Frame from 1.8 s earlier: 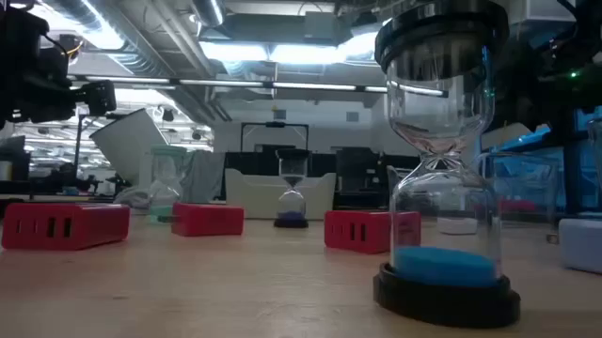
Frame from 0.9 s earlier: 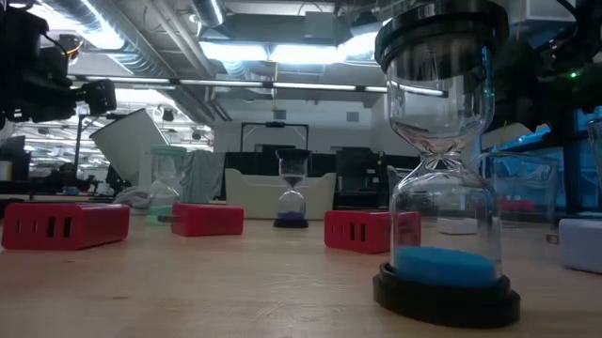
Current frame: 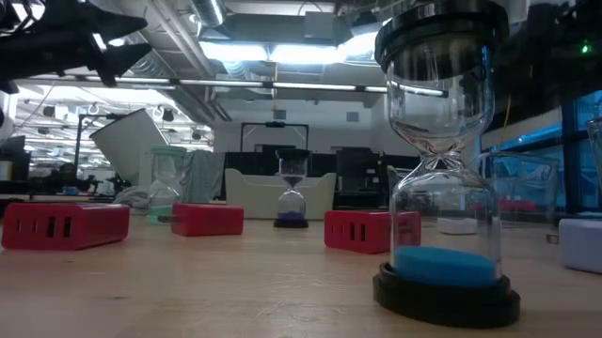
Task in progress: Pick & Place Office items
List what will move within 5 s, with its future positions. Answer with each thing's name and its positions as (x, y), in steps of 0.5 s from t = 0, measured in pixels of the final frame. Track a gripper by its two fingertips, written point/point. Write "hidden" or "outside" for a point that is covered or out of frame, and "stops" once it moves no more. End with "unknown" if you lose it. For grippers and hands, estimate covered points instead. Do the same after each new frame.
small white charger: (457, 225) (457, 225) (457, 225) (457, 225) (457, 225) (457, 225) (457, 225) (452, 220) (441, 186) (437, 121) (447, 158)
robot's left gripper: (153, 45)/(147, 21) (163, 45)/(154, 19) (164, 40)/(154, 14) (164, 37)/(153, 10) (164, 38)/(154, 10) (165, 39)/(155, 12) (165, 40)/(155, 13) (165, 40)/(155, 13) (165, 41)/(155, 12) (165, 44)/(156, 15) (170, 61)/(163, 31)
robot's right gripper: (466, 54)/(470, 72) (441, 58)/(441, 70) (445, 117)/(429, 125) (460, 189)/(443, 194) (469, 209)/(444, 212) (446, 185)/(418, 184) (467, 225)/(433, 222) (458, 226)/(439, 224) (429, 179)/(415, 179) (416, 123)/(420, 123) (446, 166)/(456, 164)

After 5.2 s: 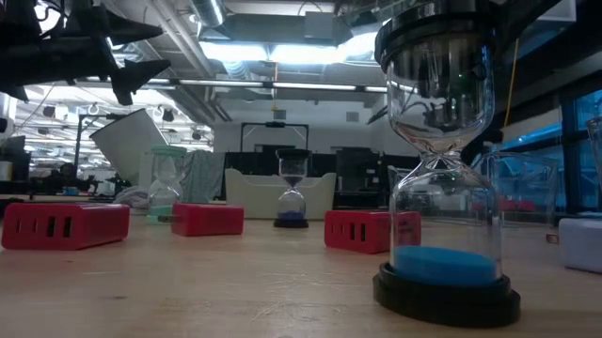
small white charger: (450, 177) (452, 198) (452, 200) (452, 200) (452, 200) (452, 200) (452, 200) (452, 200) (452, 200) hidden hidden
red multi-port charger: (372, 231) (372, 231) (372, 231) (372, 231) (372, 231) (372, 231) (372, 231) (372, 231) (372, 231) (374, 231) (381, 214)
robot's left gripper: (171, 62)/(163, 32) (171, 62)/(163, 32) (171, 62)/(163, 32) (165, 71)/(166, 45) (171, 75)/(168, 46) (169, 45)/(154, 10) (168, 40)/(147, 2) (166, 34)/outside (169, 39)/(149, 0) stops
robot's right gripper: (448, 178)/(458, 176) (447, 195)/(457, 193) (444, 194)/(458, 190) (432, 149)/(445, 144) (400, 122)/(413, 120) (411, 94)/(413, 112) (404, 124)/(388, 128) (405, 142)/(370, 150) (401, 189)/(349, 189) (408, 241)/(343, 227) (387, 237)/(355, 233)

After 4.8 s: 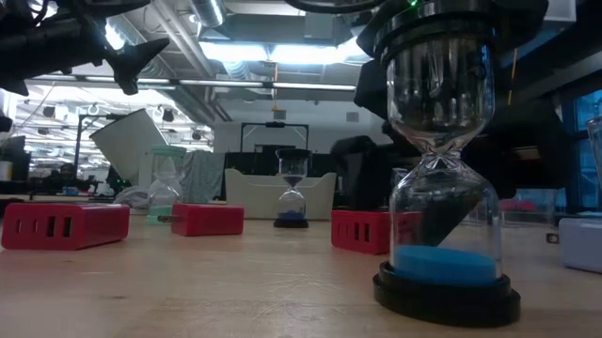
red multi-port charger: (377, 232) (386, 188) (517, 75) hidden hidden hidden hidden hidden hidden hidden hidden
robot's right gripper: (401, 241)/(348, 231) (389, 175)/(366, 187) (533, 47)/(530, 87) outside outside outside outside outside (575, 4)/(539, 65) (526, 77)/(566, 128) (556, 119)/(560, 163)

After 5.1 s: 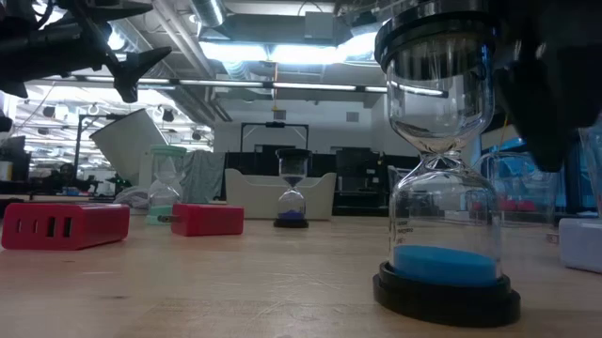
large white charger: (585, 245) (592, 246) (596, 246) hidden hidden hidden hidden hidden (594, 225) stops
hourglass with blue sand: (444, 161) (444, 161) (444, 162) (443, 164) (442, 165) (432, 167) (422, 169) (416, 170) stops
robot's right gripper: (589, 113)/(545, 161) outside/(537, 161) outside/(575, 232) outside outside outside outside (581, 204)/(497, 184) (548, 81)/(538, 105) (589, 146)/outside outside

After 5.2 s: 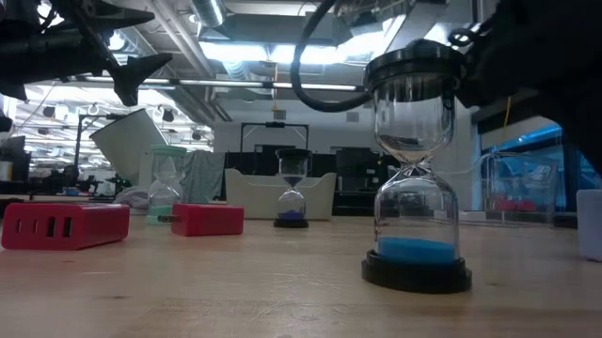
large white charger: (594, 225) (594, 225) (594, 225) (594, 226) (591, 213) (581, 133) (585, 33) hidden hidden hidden hidden
robot's left gripper: (172, 55)/(155, 17) (172, 55)/(155, 18) (172, 55)/(155, 18) (172, 55)/(155, 18) (172, 55)/(155, 18) (172, 55)/(156, 18) (173, 57)/(157, 19) (173, 58)/(158, 21) (174, 62)/(161, 24) (174, 61)/(161, 24) (170, 42)/(151, 6)
robot's right gripper: outside outside outside outside outside (553, 100)/(561, 100) outside outside outside outside outside

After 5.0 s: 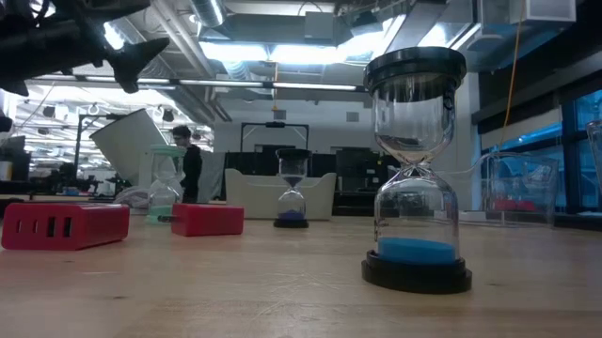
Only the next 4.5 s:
hourglass with purple sand: (292, 189) (292, 189) (292, 189) (292, 189) (292, 189) (292, 189) (292, 189) (292, 189) (301, 173) (301, 145)
robot's left gripper: (170, 42)/(151, 6) (192, 54)/(181, 23) (236, 65)/(229, 41) (280, 79)/(275, 71) (305, 125)/(307, 120) (309, 145)/(313, 145) (302, 158)/(307, 155) (296, 168)/(300, 163) (303, 157)/(308, 151) (305, 106)/(316, 100)

